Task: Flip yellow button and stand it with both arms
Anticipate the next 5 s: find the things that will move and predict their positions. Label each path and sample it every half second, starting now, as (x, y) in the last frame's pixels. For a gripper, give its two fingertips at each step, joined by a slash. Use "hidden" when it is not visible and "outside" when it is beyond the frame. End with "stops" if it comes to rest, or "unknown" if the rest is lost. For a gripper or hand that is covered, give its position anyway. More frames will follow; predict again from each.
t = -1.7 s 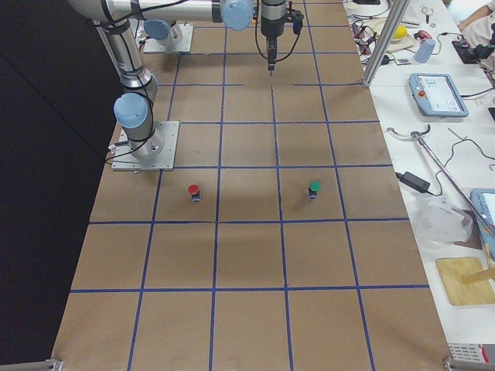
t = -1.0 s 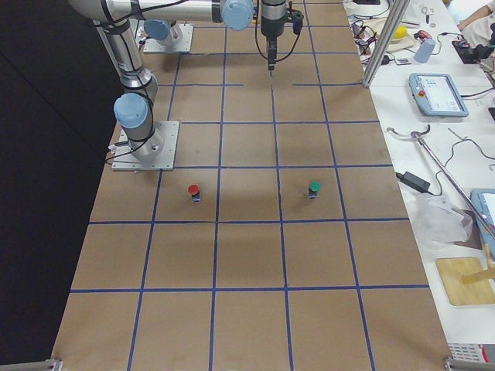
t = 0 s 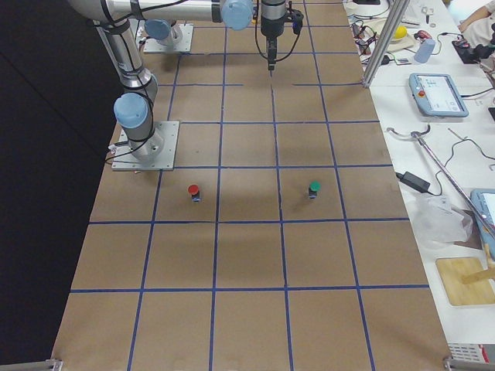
robot's left gripper: outside outside outside outside/(259, 3) (252, 5)/(257, 12) (252, 8)/(257, 15) (252, 10)/(256, 16) (251, 9)/(255, 15) (250, 10)/(253, 13) (255, 10)/(258, 12) (263, 15)/(268, 14)

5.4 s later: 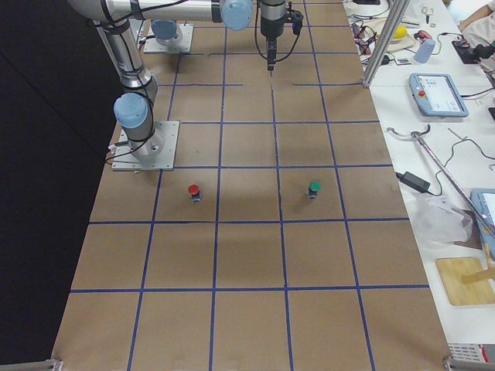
robot's left gripper: (265, 17)/(272, 14) (262, 11)/(270, 7) (260, 8)/(268, 3) (260, 7)/(268, 2) (261, 8)/(269, 3) (262, 8)/(270, 3) (261, 7)/(269, 2) (257, 9)/(265, 3) (256, 9)/(264, 4) stops
robot's right gripper: (270, 54)/(271, 70) (270, 54)/(271, 70) (270, 54)/(271, 70) (270, 54)/(271, 70) (270, 54)/(271, 70) (271, 55)/(271, 71) (273, 55)/(271, 72) (274, 40)/(264, 62) (274, 29)/(255, 46) (276, 27)/(257, 42) (277, 25)/(256, 38)

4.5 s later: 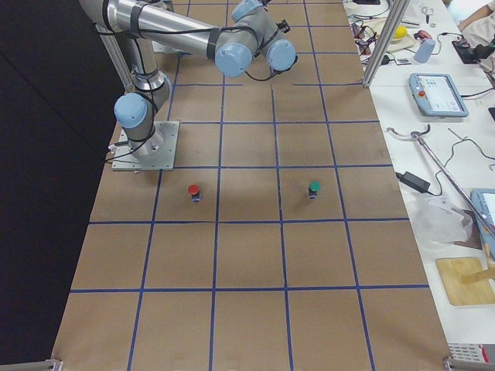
robot's left gripper: (255, 10)/(263, 5) (254, 11)/(262, 6) (254, 11)/(262, 6) (254, 11)/(262, 6) (253, 11)/(261, 6) (253, 12)/(261, 6) (253, 11)/(261, 6) (253, 11)/(262, 5) (251, 9)/outside (261, 8)/outside outside
robot's right gripper: (276, 27)/(257, 42) (277, 25)/(256, 38) (280, 18)/(256, 27) (276, 15)/(255, 22) (268, 16)/(248, 23) (264, 15)/(248, 21) (263, 15)/(251, 19) (264, 14)/(254, 17) (266, 16)/(257, 20) (261, 48)/(253, 54) (263, 90)/(258, 97)

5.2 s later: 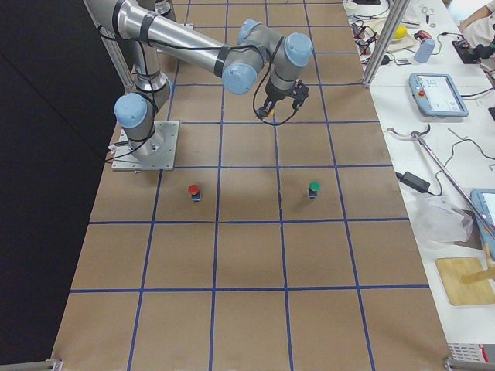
yellow push button: (266, 113) (273, 148) (275, 173) (272, 186) (266, 188) (259, 189) (253, 191) (253, 193) stops
robot's right gripper: (267, 107)/(263, 115) (273, 144)/(270, 152) (280, 173)/(276, 181) (272, 183)/(268, 190) (259, 183)/(254, 190) (253, 181)/(248, 188) (255, 188)/(250, 195) (255, 190)/(250, 197) (257, 184)/(247, 198) (270, 168)/(260, 185) (278, 126)/(272, 144)

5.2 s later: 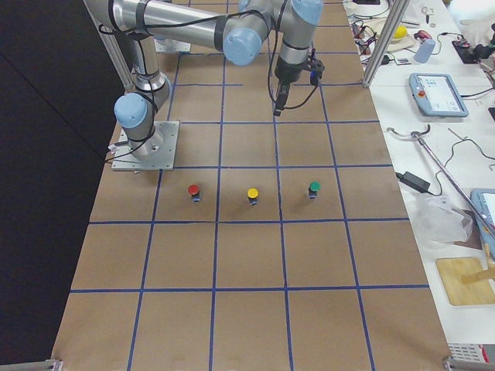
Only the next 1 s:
robot's right gripper: (279, 98)/(276, 115) (267, 55)/(267, 69) (266, 44)/(265, 58)

